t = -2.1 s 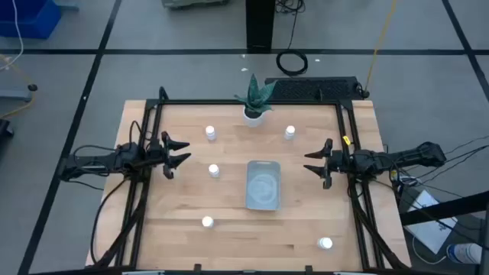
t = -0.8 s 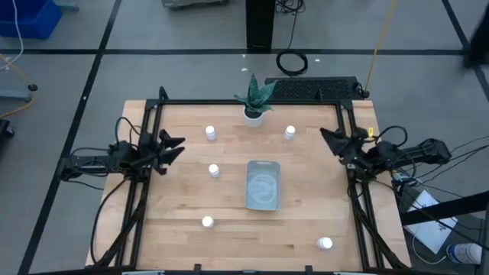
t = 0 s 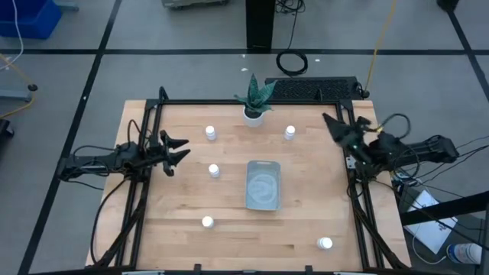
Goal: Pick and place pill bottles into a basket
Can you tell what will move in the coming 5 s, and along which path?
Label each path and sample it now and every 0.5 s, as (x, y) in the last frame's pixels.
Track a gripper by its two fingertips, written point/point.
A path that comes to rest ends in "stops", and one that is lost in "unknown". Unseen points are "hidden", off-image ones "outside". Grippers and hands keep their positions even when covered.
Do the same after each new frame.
robot's right gripper: (323, 115)/(322, 114) (291, 124)/(300, 121) (282, 121)/(294, 120) (281, 130)/(295, 124) (282, 132)/(296, 126) (284, 134)/(298, 128) (284, 133)/(294, 128) (285, 133)/(294, 128) (290, 138)/(296, 134) (283, 137)/(290, 133) (276, 133)/(287, 128)

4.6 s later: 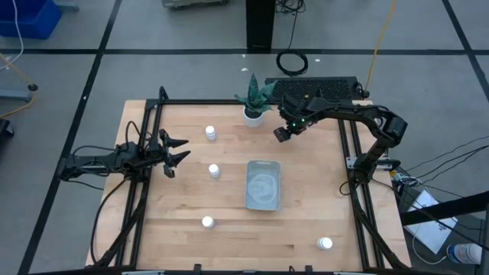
small white pill bottle: hidden (283, 133) (282, 133) (282, 134) (278, 136) (274, 139) (267, 144) (258, 152) hidden hidden hidden
robot's right gripper: (281, 138)/(289, 134) (275, 132)/(286, 128) (276, 133)/(285, 129) (278, 133)/(283, 130) (275, 132)/(279, 128) (272, 140)/(275, 134) (277, 138)/(278, 132) (258, 151)/(262, 144) (261, 159)/(265, 152) (263, 173)/(267, 166) (264, 178)/(267, 172)

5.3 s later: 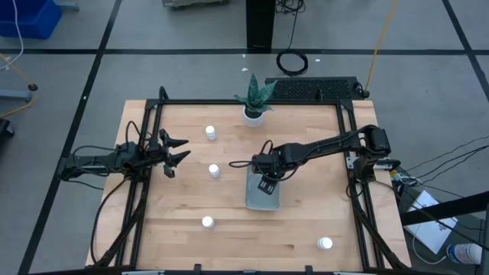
robot's right gripper: (267, 179)/(271, 173) (266, 180)/(270, 173) (265, 182)/(271, 174) (264, 177)/(271, 168) (272, 181)/(279, 173) (299, 213)/(312, 206) (318, 229)/(335, 228) (321, 243)/(339, 244) (321, 242)/(339, 242) (318, 243)/(335, 242) (319, 246)/(336, 245)

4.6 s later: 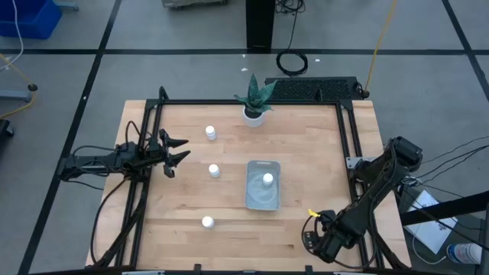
small white pill bottle: hidden hidden hidden hidden hidden (298, 195) (286, 159) (270, 121) (251, 118) (254, 150) hidden
robot's right gripper: (318, 246)/(336, 245) (319, 246)/(336, 245) (321, 247)/(333, 246) (321, 245)/(329, 244) (312, 230)/(319, 230) (301, 199)/(307, 199) (290, 163)/(294, 162) (277, 127)/(280, 125) (259, 121)/(263, 118) (259, 151)/(264, 146) (260, 167)/(265, 161)

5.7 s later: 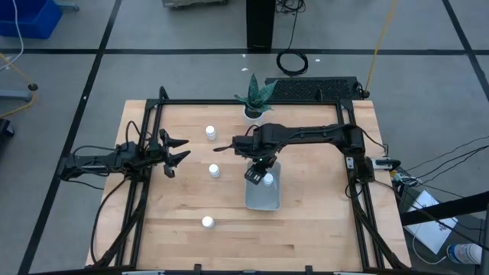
robot's right gripper: (261, 174)/(265, 169) (261, 177)/(266, 172) (258, 178)/(262, 173) (259, 179)/(265, 172) (259, 177)/(265, 170) (257, 144)/(258, 144) (274, 148)/(274, 148) (295, 151)/(295, 151) (305, 154)/(305, 154) stops

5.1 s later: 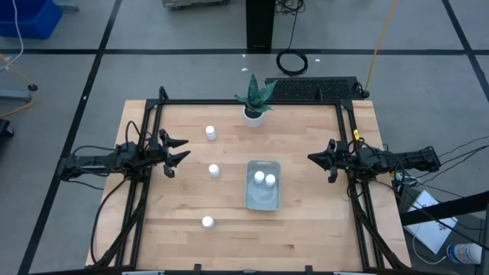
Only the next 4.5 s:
robot's left gripper: (189, 141)/(191, 151) (186, 139)/(185, 146) (171, 123)/(164, 124) (185, 111)/(189, 114) (199, 99)/(212, 103) (203, 114)/(217, 121) (200, 127)/(212, 135) (204, 125)/(216, 133) stops

